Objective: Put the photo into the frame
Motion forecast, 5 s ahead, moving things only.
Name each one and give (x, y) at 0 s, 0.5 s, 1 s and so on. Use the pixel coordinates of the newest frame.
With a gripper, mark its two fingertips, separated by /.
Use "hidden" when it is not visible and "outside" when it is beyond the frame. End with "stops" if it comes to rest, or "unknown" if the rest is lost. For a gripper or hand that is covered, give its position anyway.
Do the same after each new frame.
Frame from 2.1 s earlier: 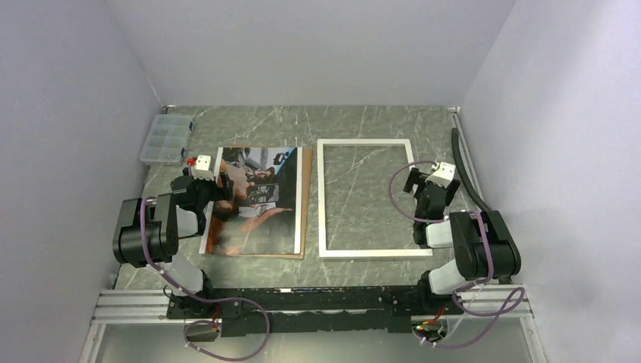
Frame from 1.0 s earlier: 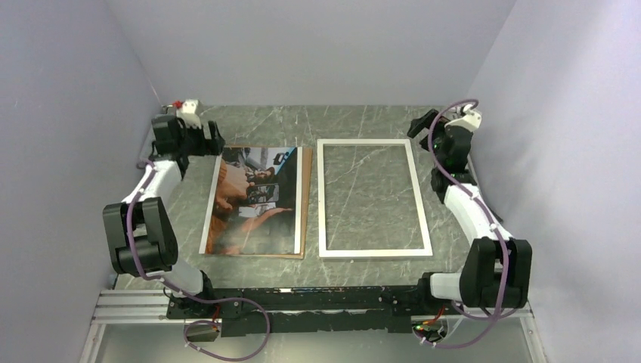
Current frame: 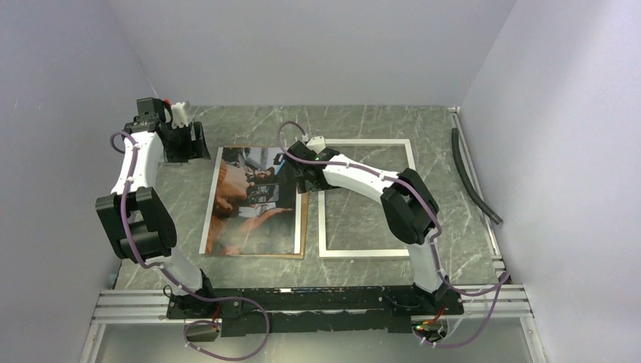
wooden picture frame: (371, 197) (371, 197) (368, 196) (356, 188) (334, 172) (317, 165) (315, 168) (327, 167) (343, 166) (360, 167) (368, 172)
robot's left gripper: (188, 160)/(210, 157) (187, 161)/(208, 158) (183, 161)/(207, 157) (183, 159)/(208, 154) (208, 160)/(232, 159) (249, 146)/(272, 153) (275, 143)/(299, 154) (297, 140)/(320, 155) (314, 131)/(337, 147) (310, 131)/(333, 147) (275, 159)/(297, 171)
robot's right gripper: (310, 188)/(336, 184) (313, 195)/(335, 192) (313, 193)/(324, 192) (312, 191)/(318, 190) (287, 149)/(292, 151) (283, 135)/(287, 139) (298, 132)/(300, 136) (329, 123)/(334, 138) (346, 124)/(354, 141) (362, 130)/(373, 144) (389, 161)/(397, 164)

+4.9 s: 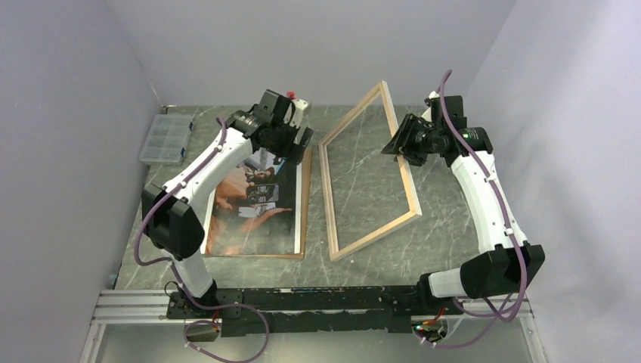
wooden picture frame: (369, 171) (368, 175) (361, 181) (357, 188) (357, 194) (357, 194) (357, 194) (361, 194) stops
robot's left gripper: (279, 148)/(302, 160) (270, 176)/(289, 190) (274, 170)/(292, 185) (273, 171)/(292, 187) (272, 174)/(289, 190) (218, 146)/(244, 153) (170, 166)/(197, 167) (181, 189)/(206, 190) (190, 195)/(207, 196) (187, 193)/(201, 193) (186, 192)/(201, 193)
robot's right gripper: (383, 151)/(394, 158) (398, 165)/(405, 167) (398, 187)/(405, 188) (401, 195)/(409, 196) (401, 198)/(414, 200) (313, 171)/(338, 171) (298, 190)/(315, 188) (309, 199)/(322, 197) (297, 187)/(320, 186) (280, 197)/(302, 197) (284, 197)/(307, 199)

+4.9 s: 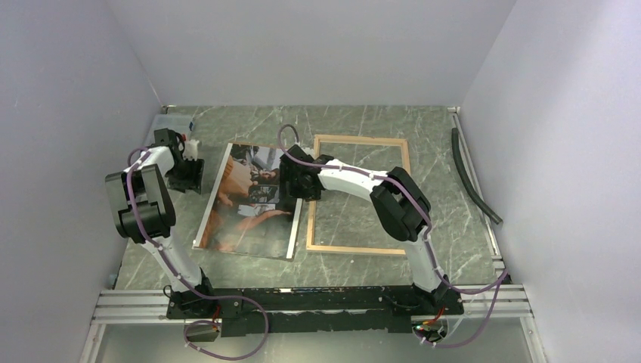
printed photo: (252, 201) (251, 199) (250, 199) (249, 200) (248, 198) (246, 195) (244, 199) (241, 198) (244, 191) stops
robot's left gripper: (185, 191)/(200, 192) (190, 190)/(205, 191) (196, 189)/(209, 190) (198, 189)/(209, 190) (196, 188)/(208, 189) (196, 188)/(208, 189) (197, 188)/(208, 189) (195, 186)/(205, 187) (203, 187)/(212, 188) (192, 194)/(203, 195) (190, 194)/(201, 195)
robot's right gripper: (284, 198)/(307, 199) (281, 191)/(303, 195) (279, 190)/(301, 194) (278, 190)/(300, 195) (276, 192)/(297, 196) (271, 180)/(293, 183) (273, 191)/(296, 191) (260, 177)/(276, 184) (246, 173)/(260, 179) (259, 178)/(270, 185) (265, 177)/(272, 184)

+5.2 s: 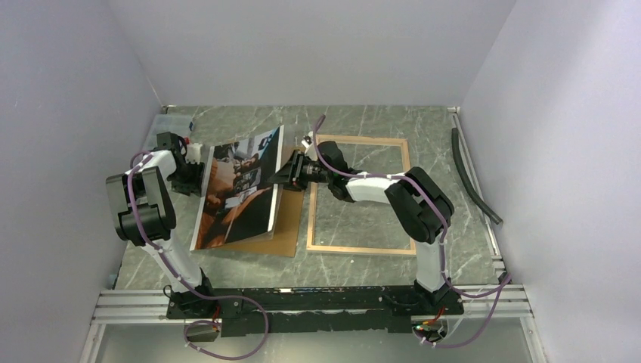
printed photo: (238, 189) (237, 187) (239, 187) (251, 188) (253, 189) (252, 189) (252, 188) (251, 185) stops
clear plastic sheet: (242, 191) (247, 188) (271, 180) (340, 159) (383, 142) (388, 141) (393, 139) (392, 139) (393, 140) (399, 141) (401, 144)
robot's left gripper: (189, 194)/(200, 195) (187, 195)/(197, 195) (190, 193)/(200, 195) (197, 187)/(207, 189) (214, 183)/(232, 192) (255, 229)/(260, 255) (256, 231)/(258, 258) (242, 224)/(248, 246) (251, 190)/(264, 212) (293, 184)/(310, 199) (308, 193)/(321, 203)
robot's right gripper: (269, 180)/(273, 184) (279, 180)/(279, 180) (302, 171)/(302, 171) (364, 142)/(364, 142) (390, 142)/(390, 143) (394, 143)/(394, 143) (397, 144)/(397, 145) (398, 144)/(398, 144) (400, 145)/(400, 145) (408, 147)/(408, 147) (411, 152)/(411, 152)

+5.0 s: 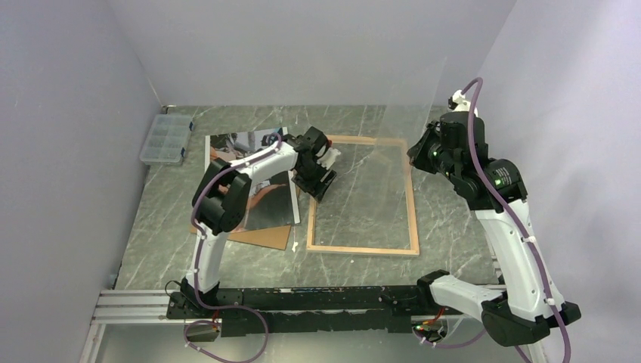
clear plastic sheet: (402, 143) (391, 148) (376, 151) (344, 148) (339, 176) (349, 190) (353, 195) (355, 197) (355, 197) (354, 196) (353, 192)
robot's left gripper: (307, 192)/(320, 202) (308, 198)/(316, 204) (297, 194)/(311, 206) (260, 152)/(282, 160) (246, 169)/(268, 174) (261, 181)/(281, 189) (273, 187)/(291, 197) (275, 186)/(292, 196) (276, 188)/(293, 199) (279, 190)/(295, 200) (282, 192)/(297, 203)
robot's right gripper: (411, 151)/(412, 151) (404, 156)/(405, 156) (391, 157)/(391, 157) (370, 139)/(370, 139) (356, 176)/(357, 176) (376, 190)/(376, 190) (386, 191)/(386, 191) (391, 192)/(392, 192) (392, 193)/(392, 193) (391, 189)/(391, 190) (390, 183)/(390, 183)

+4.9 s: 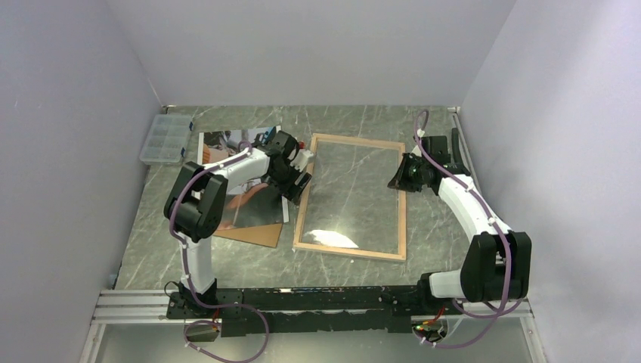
clear plastic sheet: (354, 193) (351, 189) (348, 186) (343, 183) (343, 185) (344, 190) (345, 193) stops
robot's right gripper: (390, 185)/(391, 185) (387, 182)/(387, 182) (378, 172)/(379, 173) (372, 168)/(372, 168) (375, 173)/(375, 173) (380, 183)/(380, 183) (380, 187)/(388, 192) (383, 191)/(397, 198) (382, 192)/(396, 199) (381, 195)/(394, 202) (379, 198)/(391, 204)

